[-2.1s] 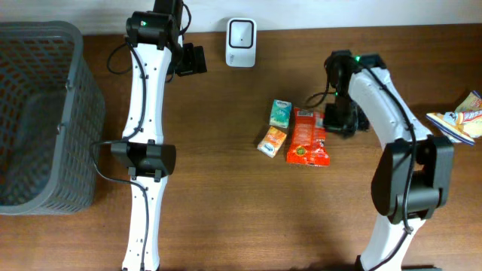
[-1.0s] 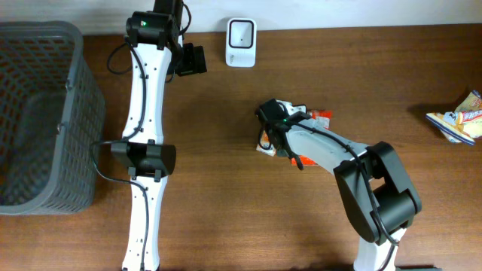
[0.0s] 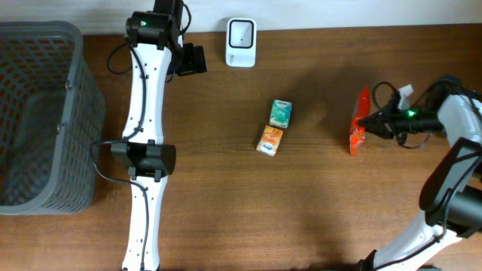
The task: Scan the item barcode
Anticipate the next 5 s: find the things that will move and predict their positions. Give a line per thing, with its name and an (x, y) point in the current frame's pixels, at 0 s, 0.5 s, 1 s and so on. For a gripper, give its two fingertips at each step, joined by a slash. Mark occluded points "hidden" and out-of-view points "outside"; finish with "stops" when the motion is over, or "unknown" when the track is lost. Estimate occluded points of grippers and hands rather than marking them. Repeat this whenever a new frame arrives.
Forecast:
red snack bag: (359, 121) (322, 123) (333, 137) (332, 140) (333, 143) (335, 142) (314, 120) (278, 87) (241, 53) (326, 68) (417, 107)
right gripper: (359, 124)/(360, 120) (329, 129)/(330, 126) (368, 147)/(362, 141) (338, 146)/(345, 147) (339, 143)/(345, 144) (337, 138)/(344, 139) (313, 118)/(319, 118) (276, 90)/(280, 87) (239, 61)/(241, 56) (325, 68)/(329, 66) (418, 94)/(425, 97)

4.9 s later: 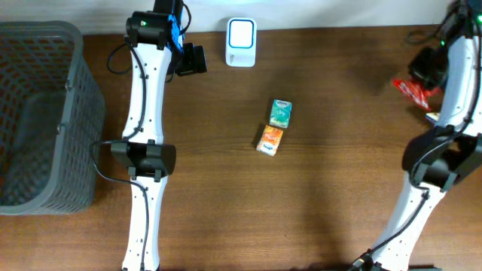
red snack bag: (419, 89) (417, 124) stops
teal tissue pack: (280, 113) (280, 113) hidden hidden hidden (307, 116) (305, 120) (288, 121) (261, 122) (267, 47) hidden
right gripper: (419, 80)/(424, 82) (372, 94)/(396, 102) (306, 98)/(339, 97) (255, 117)/(285, 100) (277, 118)/(296, 105) (312, 119)/(314, 113) (325, 130)/(319, 120) (299, 125)/(296, 118) (266, 122)/(265, 119) (269, 55)/(270, 49) (249, 44)/(254, 41)

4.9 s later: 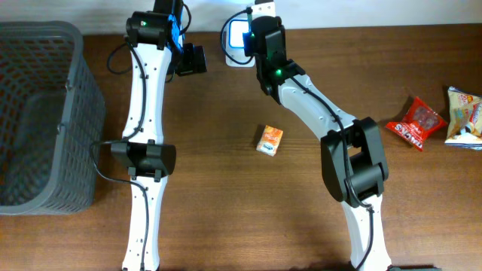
teal tissue pack: hidden hidden (378, 51) hidden (437, 98) stops
orange tissue pack: (270, 141) (270, 141) (270, 141) (270, 141) (270, 141) (270, 141) (267, 139) (264, 138) (263, 137) (261, 133) (268, 129)
right gripper: (250, 43)/(255, 41) (242, 49)/(248, 44) (366, 51)/(372, 50) (397, 94)/(422, 88) (309, 100)/(342, 111) (269, 131)/(299, 130) (273, 136)/(301, 133) (288, 134)/(315, 132) (244, 134)/(273, 129) (253, 134)/(267, 131) (276, 131)/(273, 125)

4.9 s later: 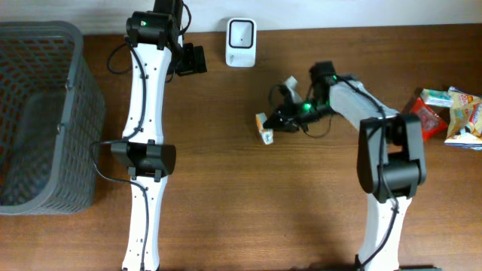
orange tissue pack: (264, 128) (280, 134) (274, 135) (268, 131) (251, 115) (241, 105) hidden (346, 5) hidden hidden hidden
right gripper: (266, 127)/(265, 123) (302, 140)/(295, 130) (276, 135)/(279, 129) (270, 132)/(271, 128) (254, 116)/(255, 113) (241, 86)/(243, 82) (259, 45)/(263, 41) (314, 23)/(320, 20) (356, 41)/(360, 34) (391, 88)/(390, 73) (409, 133)/(405, 111)

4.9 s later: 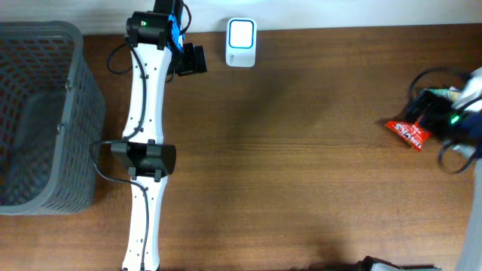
left gripper: (163, 63)/(202, 60) (163, 63)/(202, 60) (163, 63)/(202, 60) (163, 63)/(202, 60) (163, 63)/(202, 60) (163, 63)/(202, 60) (166, 64)/(205, 61) (180, 64)/(220, 64) (184, 95)/(224, 98) (163, 131)/(206, 130) (147, 151)/(190, 151)
right gripper: (418, 125)/(414, 104) (372, 166)/(367, 139) (327, 208)/(320, 174) (314, 184)/(344, 163) (333, 166)/(377, 159) (339, 163)/(383, 160) stops

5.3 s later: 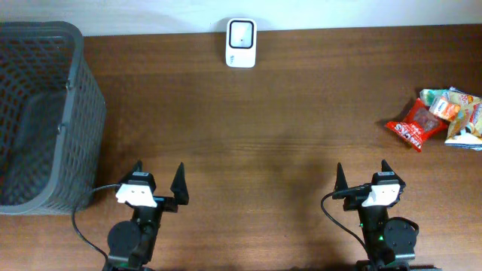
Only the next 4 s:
left gripper: (139, 161)/(182, 163) (129, 170)/(172, 169) stops

